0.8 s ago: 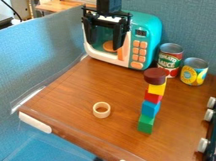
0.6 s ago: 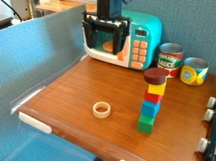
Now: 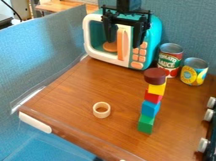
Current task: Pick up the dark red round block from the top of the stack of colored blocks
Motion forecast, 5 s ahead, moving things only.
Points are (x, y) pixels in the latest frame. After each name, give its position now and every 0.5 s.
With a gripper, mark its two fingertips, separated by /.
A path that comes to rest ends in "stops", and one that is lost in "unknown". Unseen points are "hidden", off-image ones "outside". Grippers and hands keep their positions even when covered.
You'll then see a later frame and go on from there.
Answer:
dark red round block: (155, 76) (155, 76) (155, 76) (155, 76) (155, 76) (155, 76) (153, 75) (148, 73) (125, 62) (100, 67) (91, 76)
black robot gripper: (111, 42)/(136, 47) (134, 47)/(158, 57) (138, 57)/(162, 67) (139, 65)/(163, 75) (138, 68)/(162, 79) (138, 72)/(161, 83) (137, 74)/(160, 84) (133, 72)/(154, 81) (110, 63)/(130, 69) (88, 68)/(107, 72) (80, 78)/(98, 79)

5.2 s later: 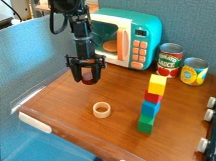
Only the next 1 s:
dark red round block: (89, 78) (91, 88) (94, 94)
black robot gripper: (78, 81)/(96, 82) (81, 90)/(99, 91) (83, 97)/(103, 99)

